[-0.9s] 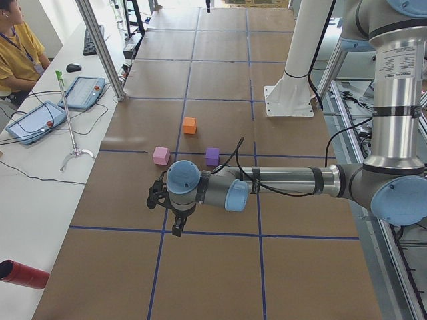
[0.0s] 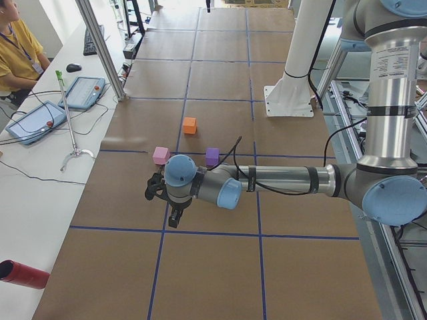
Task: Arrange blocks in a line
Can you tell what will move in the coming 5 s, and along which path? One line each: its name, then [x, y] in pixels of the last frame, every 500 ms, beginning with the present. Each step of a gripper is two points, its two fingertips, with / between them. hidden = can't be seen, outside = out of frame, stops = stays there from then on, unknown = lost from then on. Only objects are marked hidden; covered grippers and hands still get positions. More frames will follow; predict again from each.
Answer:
orange block: [189, 125] [189, 125] [189, 125] [189, 125] [189, 125] [188, 129] [187, 135] [185, 143] [184, 154] stops
left gripper: [173, 227]/[176, 212] [176, 193]/[178, 180] [179, 159]/[181, 148] [182, 127]/[183, 118] [188, 130]/[189, 122] [189, 135]/[189, 127] [187, 141]/[188, 133] [186, 149]/[186, 141] [184, 160]/[184, 151] [178, 159]/[179, 148] [168, 181]/[170, 169]

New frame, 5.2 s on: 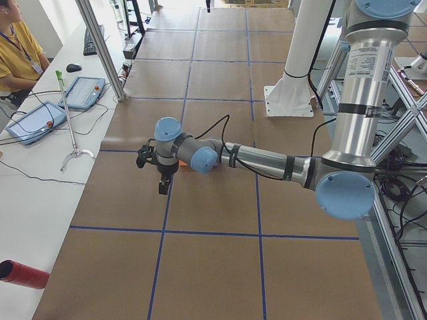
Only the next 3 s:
left gripper: [163, 194]/[166, 181] [165, 236]/[169, 220] [165, 242]/[169, 227] [163, 241]/[168, 225] [161, 237]/[166, 222] stops

